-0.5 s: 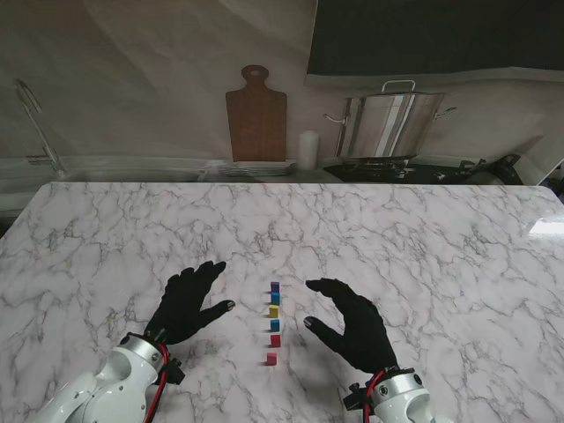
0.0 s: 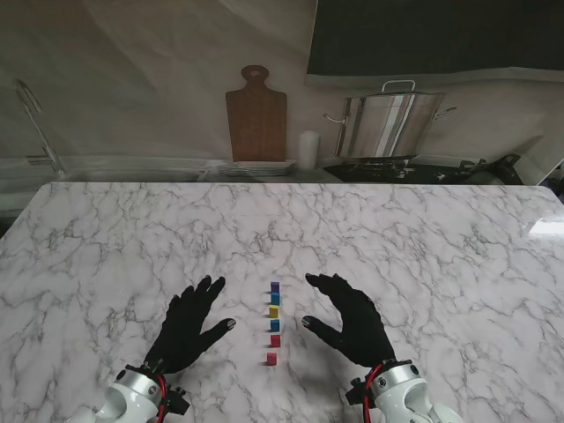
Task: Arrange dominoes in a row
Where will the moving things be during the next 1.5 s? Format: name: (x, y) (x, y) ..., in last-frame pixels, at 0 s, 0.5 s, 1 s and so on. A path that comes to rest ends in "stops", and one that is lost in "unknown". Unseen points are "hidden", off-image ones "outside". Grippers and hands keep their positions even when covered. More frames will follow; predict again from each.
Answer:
robot's left hand: (221, 295) (217, 304) stops
robot's right hand: (315, 295) (320, 298) (319, 306) (318, 307)

